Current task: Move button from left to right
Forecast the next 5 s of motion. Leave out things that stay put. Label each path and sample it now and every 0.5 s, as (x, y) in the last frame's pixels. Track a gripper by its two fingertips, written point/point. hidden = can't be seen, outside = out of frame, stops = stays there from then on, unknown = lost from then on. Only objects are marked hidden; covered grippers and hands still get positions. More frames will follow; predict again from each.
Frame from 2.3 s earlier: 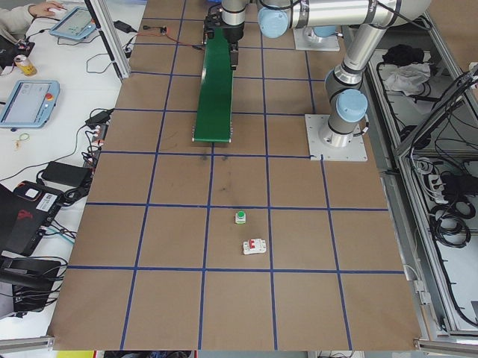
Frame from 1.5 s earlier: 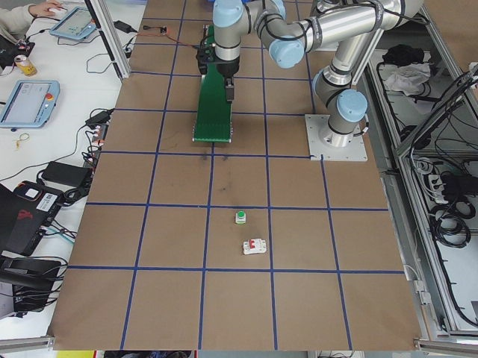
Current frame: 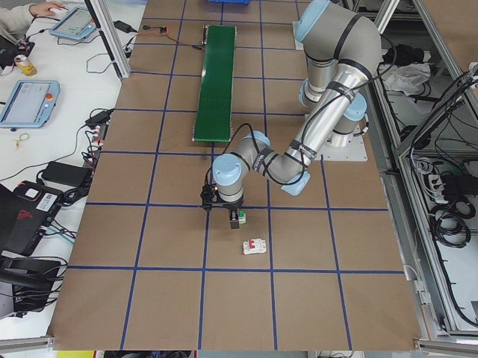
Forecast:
green push button with white base: (240, 217) (240, 217) (240, 217) (237, 202) (232, 183) (227, 165) (220, 151) (213, 137) (209, 125) (209, 119) (210, 112)
black robot gripper: (235, 227)/(235, 218) (236, 229)/(236, 219) (237, 231)/(237, 220) (234, 214)/(234, 205) (229, 192)/(229, 185) (225, 171)/(225, 165) (218, 157)/(218, 151) (211, 143)/(211, 137) (208, 128)/(208, 123) (213, 113)/(213, 106) (217, 98)/(217, 92)

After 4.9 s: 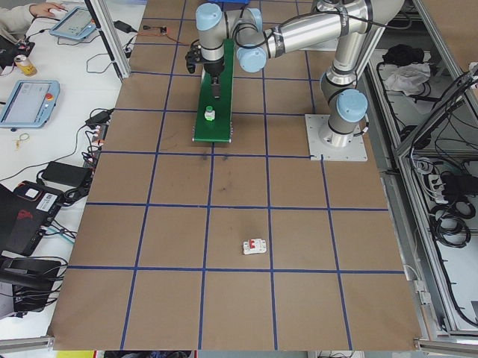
green push button with white base: (210, 113) (211, 104) (211, 96) (212, 90) hidden hidden hidden hidden hidden hidden hidden

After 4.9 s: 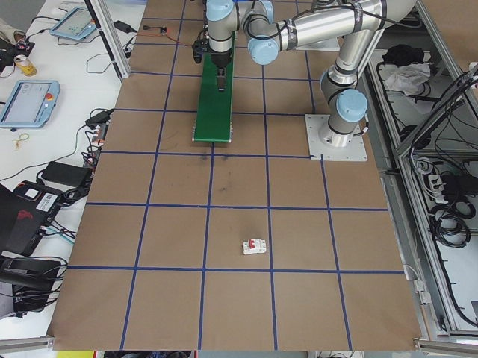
black robot gripper: (221, 92)/(221, 86) (221, 93)/(221, 87) (220, 94)/(220, 87) (220, 95)/(220, 88) (220, 97)/(220, 91) (220, 99)/(220, 92) (220, 100)/(220, 93) (220, 100)/(220, 93) (229, 93)/(229, 86) (234, 87)/(234, 81) (234, 85)/(234, 79)

